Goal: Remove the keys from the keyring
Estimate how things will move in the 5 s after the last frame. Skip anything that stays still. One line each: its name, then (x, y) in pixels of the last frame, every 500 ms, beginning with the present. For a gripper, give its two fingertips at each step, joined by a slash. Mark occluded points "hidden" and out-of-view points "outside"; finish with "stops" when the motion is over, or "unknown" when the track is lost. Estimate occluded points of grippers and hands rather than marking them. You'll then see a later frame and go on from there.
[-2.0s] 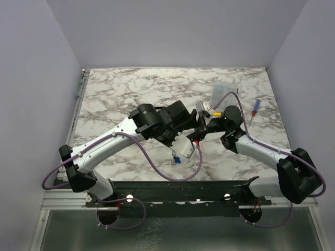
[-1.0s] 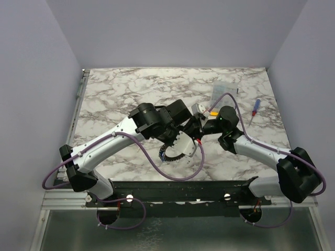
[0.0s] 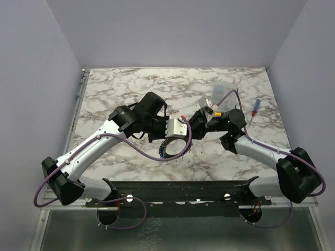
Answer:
large flat metal keyring: (175, 146) (177, 144) (178, 144) (180, 145) (180, 146) (181, 148) (182, 149) (182, 150) (182, 150) (183, 151) (184, 152)
blue-headed key: (163, 152) (164, 149) (166, 149) (168, 154) (169, 155) (170, 155) (171, 156) (172, 157) (173, 157) (174, 157) (175, 158)
robot's left gripper: (167, 137)/(167, 138) (166, 132)/(166, 133) (168, 131)/(168, 134) (172, 129)/(172, 137) (173, 130)/(173, 140) (174, 129)/(175, 143) (173, 132)/(173, 147) (174, 129)/(175, 145) (175, 135)/(175, 139) (171, 134)/(172, 149) (176, 134)/(177, 148)

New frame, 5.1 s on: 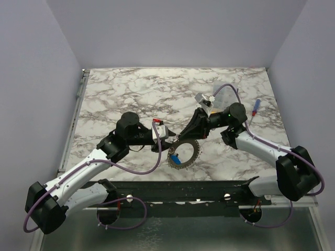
large flat metal keyring: (184, 153) (184, 152) (180, 149) (175, 143) (177, 147) (170, 139) (170, 139) (171, 139) (172, 137) (169, 131) (171, 132)
blue-headed key: (175, 158) (174, 159) (170, 155) (162, 150) hidden (155, 145) (162, 148) (168, 150) (173, 149) (166, 142) (167, 143)
robot's left gripper: (177, 136)/(177, 145) (175, 140)/(175, 140) (168, 132)/(168, 132) (167, 131)/(167, 131) (168, 133)/(168, 133) (168, 130)/(168, 130) (168, 129)/(169, 129) (169, 128)/(169, 129) (164, 124)/(164, 124) (167, 127)/(167, 127) (173, 125)/(173, 125)
robot's right gripper: (179, 137)/(179, 136) (180, 137)/(179, 136) (177, 135)/(177, 134) (177, 136)/(175, 132) (175, 138)/(173, 131) (176, 135)/(175, 127) (177, 134)/(176, 126) (173, 131)/(172, 128) (175, 128)/(175, 128) (174, 122)/(174, 122) (180, 122)/(180, 122)

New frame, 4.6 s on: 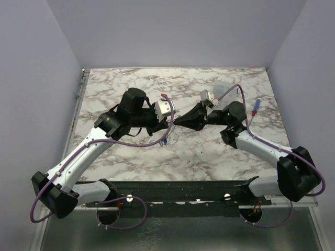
large flat metal keyring: (167, 131) (171, 132) (174, 134) (171, 133) (170, 130) (168, 125) (168, 123) (170, 123) (170, 121) (167, 123) (170, 124)
blue-headed key: (165, 141) (167, 143) (169, 146) (170, 146) (175, 144) (167, 135) (158, 132) (159, 131) (159, 127) (167, 133) (181, 129)
robot's left gripper: (168, 126)/(168, 126) (173, 126)/(173, 126) (172, 124)/(172, 125) (167, 119)/(167, 119) (164, 115)/(164, 115) (166, 113)/(166, 113) (168, 113)/(168, 113) stops
robot's right gripper: (174, 121)/(174, 121) (181, 122)/(181, 121) (181, 124)/(182, 121) (178, 126)/(179, 118) (175, 120)/(176, 114) (174, 123)/(175, 119) (170, 116)/(171, 111) (169, 118)/(170, 112) (170, 114)/(170, 113) (169, 112)/(171, 107) (168, 113)/(170, 110)

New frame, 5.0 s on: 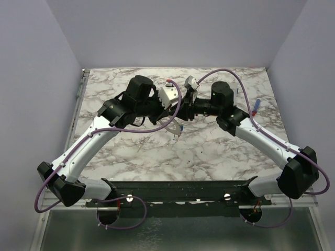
blue-headed key: (181, 129) (170, 132) (161, 135) (161, 137) (162, 137) (166, 139) (167, 137) (167, 132) (167, 130) (170, 130) (176, 129)
robot's left gripper: (169, 114)/(169, 114) (167, 114)/(167, 115) (166, 116)/(166, 116) (166, 116)/(167, 116) (167, 116)/(167, 116) (167, 116)/(167, 117) (167, 116)/(167, 117) (161, 110)/(161, 110) (161, 110)/(161, 110) (163, 112)/(163, 112) (163, 119)/(163, 119)
robot's right gripper: (168, 113)/(170, 109) (169, 111)/(170, 110) (173, 106)/(173, 106) (172, 115)/(174, 109) (174, 117)/(176, 107) (170, 121)/(171, 111) (169, 116)/(169, 115) (170, 110)/(170, 110) (171, 107)/(171, 106) (168, 104)/(168, 104) (170, 103)/(170, 103)

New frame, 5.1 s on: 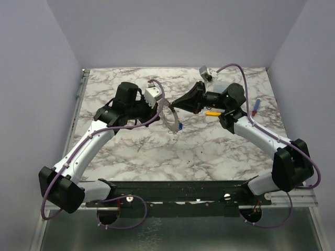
large flat metal keyring: (169, 116) (178, 121) (188, 127) (188, 128) (189, 129) (191, 131) (190, 132) (192, 140) (197, 148) (196, 146) (193, 143)
blue-headed key: (180, 127) (183, 131) (186, 136) (186, 137) (186, 139) (187, 140) (186, 141) (187, 148) (190, 155) (186, 150) (181, 144)
robot's left gripper: (160, 118)/(160, 118) (143, 106)/(143, 106) (140, 107)/(140, 107) (139, 110)/(140, 110) (141, 117)/(141, 117) (138, 127)/(139, 127) (129, 142)/(131, 143) (124, 131)/(137, 141) (125, 129)/(139, 138) (127, 127)/(141, 135) (128, 125)/(143, 133)
robot's right gripper: (172, 103)/(172, 103) (184, 103)/(184, 103) (192, 114)/(193, 114) (193, 117)/(193, 117) (193, 118)/(193, 118) (193, 119)/(193, 119) (193, 120)/(193, 120) (195, 128)/(195, 128) (198, 137)/(198, 137) (193, 130)/(193, 130) (188, 127)/(190, 126)

